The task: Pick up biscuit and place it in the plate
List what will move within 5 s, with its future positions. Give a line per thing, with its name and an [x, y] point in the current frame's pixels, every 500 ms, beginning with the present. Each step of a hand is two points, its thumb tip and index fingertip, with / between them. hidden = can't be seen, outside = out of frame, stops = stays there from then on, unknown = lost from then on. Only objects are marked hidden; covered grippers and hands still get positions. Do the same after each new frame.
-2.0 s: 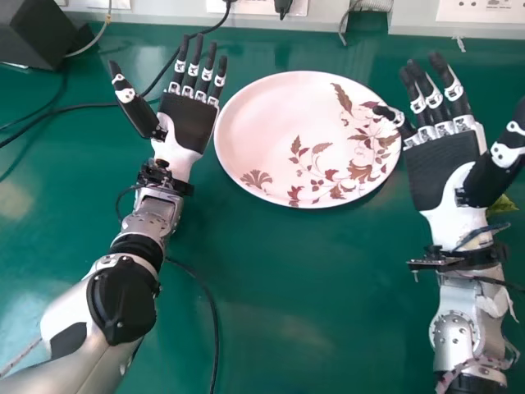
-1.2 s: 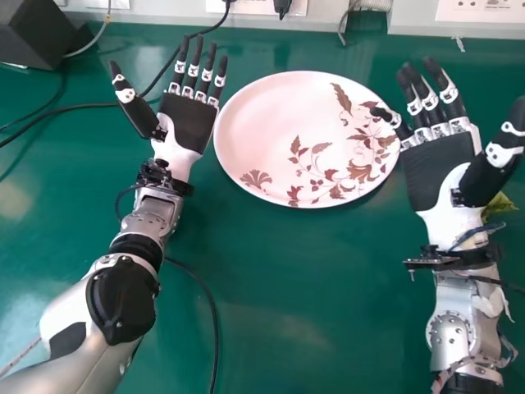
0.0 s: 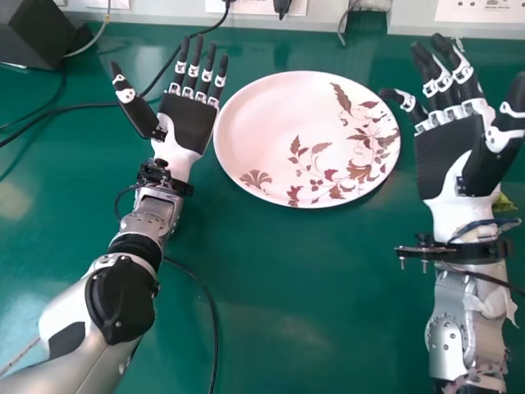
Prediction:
right robot hand: [522, 75]/[436, 36] [497, 67]/[430, 25] [439, 73]/[421, 27] [404, 85]/[414, 37] [372, 97]/[409, 45] [361, 110]/[416, 54] [365, 118]/[430, 65] [373, 126]/[443, 83] [385, 132]/[458, 100] [404, 132]/[481, 112] [422, 140]/[497, 117]

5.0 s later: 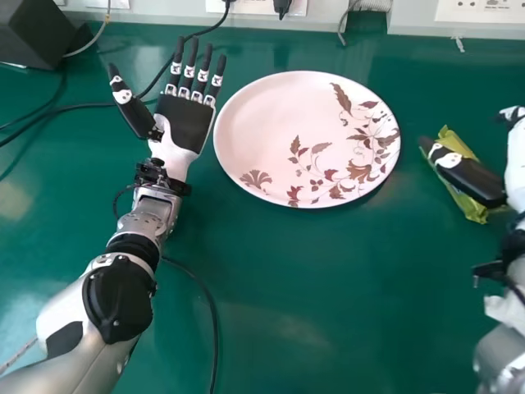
yellow-green biscuit packet: [465, 174] [465, 174] [465, 174] [465, 174] [466, 174] [466, 174] [462, 175] [465, 175] [467, 177] [469, 179] [476, 187]
left robot hand: [111, 65]/[180, 38] [110, 65]/[180, 38] [109, 65]/[180, 39] [109, 65]/[180, 39] [108, 65]/[180, 39] [108, 66]/[180, 39] [106, 66]/[180, 38] [101, 66]/[176, 38] [95, 67]/[169, 36] [95, 68]/[169, 35] [91, 69]/[164, 36]
right robot hand: [422, 140]/[497, 117] [434, 150]/[501, 125] [434, 155]/[494, 129] [432, 159]/[486, 133] [428, 164]/[477, 138] [421, 174]/[469, 144] [416, 179]/[463, 147] [418, 177]/[461, 140] [419, 181]/[462, 141] [421, 186]/[464, 146] [429, 195]/[475, 159]

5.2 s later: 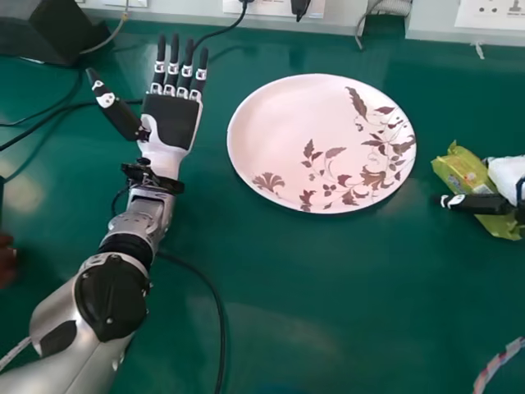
yellow-green biscuit packet: [480, 190] [485, 196] [486, 197] [487, 198] [489, 199] [490, 195] [490, 186] [488, 174] [482, 145] [470, 132] [448, 118]
left robot hand: [89, 70]/[162, 36] [91, 71]/[162, 38] [93, 76]/[162, 40] [91, 79]/[159, 42] [88, 81]/[156, 44] [85, 80]/[153, 43] [84, 78]/[153, 41] [86, 75]/[155, 41] [90, 73]/[160, 41] stops
right robot hand: [433, 199]/[481, 165] [438, 204]/[487, 171] [447, 204]/[489, 174] [455, 204]/[491, 175] [461, 205]/[494, 175] [463, 200]/[497, 171] [462, 190]/[499, 161] [461, 179]/[498, 147] [456, 154]/[494, 117] [442, 142]/[478, 102] [420, 130]/[454, 89]

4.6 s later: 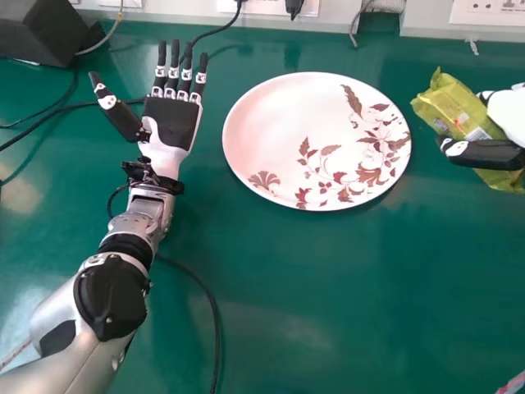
yellow-green biscuit packet: [467, 130] [443, 115] [420, 101] [394, 89] [366, 85] [344, 101] [329, 112] [326, 121] [322, 121] [317, 121] [313, 121]
left robot hand: [92, 73]/[162, 42] [92, 72]/[163, 42] [93, 72]/[164, 41] [94, 72]/[164, 41] [95, 72]/[165, 41] [97, 73]/[168, 42] [98, 73]/[169, 42] [102, 69]/[169, 37] [106, 66]/[172, 36] [113, 65]/[175, 35] [116, 64]/[177, 33]
right robot hand: [439, 140]/[474, 100] [415, 127]/[449, 86] [392, 114]/[424, 71] [367, 103]/[398, 59] [342, 99]/[369, 56] [322, 115]/[343, 74] [309, 124]/[329, 87] [308, 132]/[328, 100] [303, 132]/[323, 101] [299, 132]/[319, 101] [296, 132]/[316, 102]

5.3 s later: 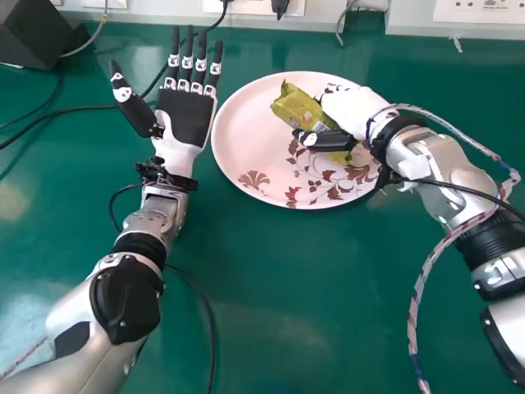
left robot hand: [112, 62]/[176, 29] [110, 58]/[174, 23] [108, 55]/[173, 18] [105, 57]/[171, 20] [111, 57]/[174, 23] [119, 58]/[183, 27] [127, 59]/[191, 30] [132, 60]/[196, 33] [133, 60]/[198, 35] stops
right robot hand: [294, 132]/[315, 102] [290, 140]/[309, 101] [286, 149]/[304, 99] [286, 154]/[304, 102] [294, 139]/[318, 83] [296, 127]/[325, 64] [296, 111]/[329, 42] [301, 86]/[335, 15] [331, 67]/[349, 0] [376, 54]/[360, 0] [465, 76]/[409, 0]

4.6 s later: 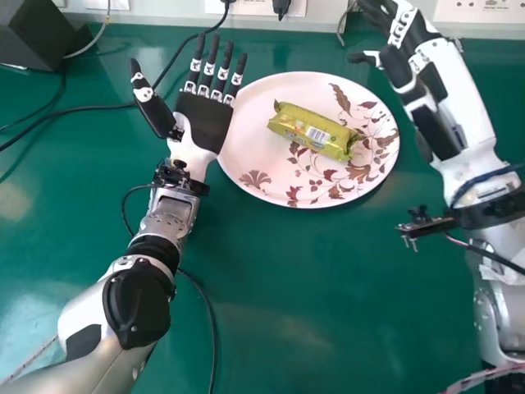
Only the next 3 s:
right robot hand: [385, 51]/[363, 0] [485, 83]/[420, 0] [523, 99]/[451, 0] [523, 106]/[464, 0] [523, 113]/[477, 0] [523, 121]/[484, 8] [523, 126]/[487, 14]

